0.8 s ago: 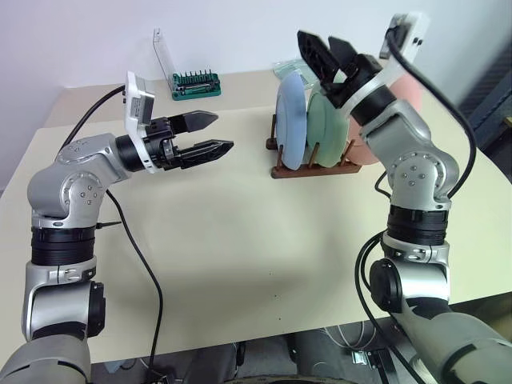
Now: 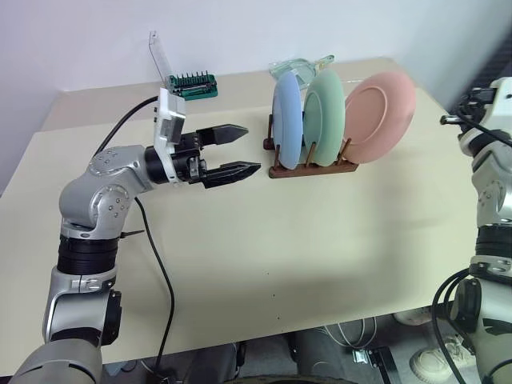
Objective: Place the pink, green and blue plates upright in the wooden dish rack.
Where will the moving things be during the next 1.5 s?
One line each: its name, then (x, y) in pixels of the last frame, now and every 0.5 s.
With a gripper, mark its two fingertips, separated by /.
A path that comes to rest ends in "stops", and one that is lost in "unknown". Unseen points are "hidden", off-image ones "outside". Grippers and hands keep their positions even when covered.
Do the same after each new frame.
pink plate: (378, 118) (375, 118) (371, 118) (365, 117)
left gripper: (249, 130)/(261, 166) (247, 129)/(259, 164) (243, 127)/(255, 160) (236, 128)/(249, 160)
right gripper: (463, 114)/(496, 107) (447, 92)/(474, 80) (439, 59)/(459, 39) (354, 128)/(366, 94)

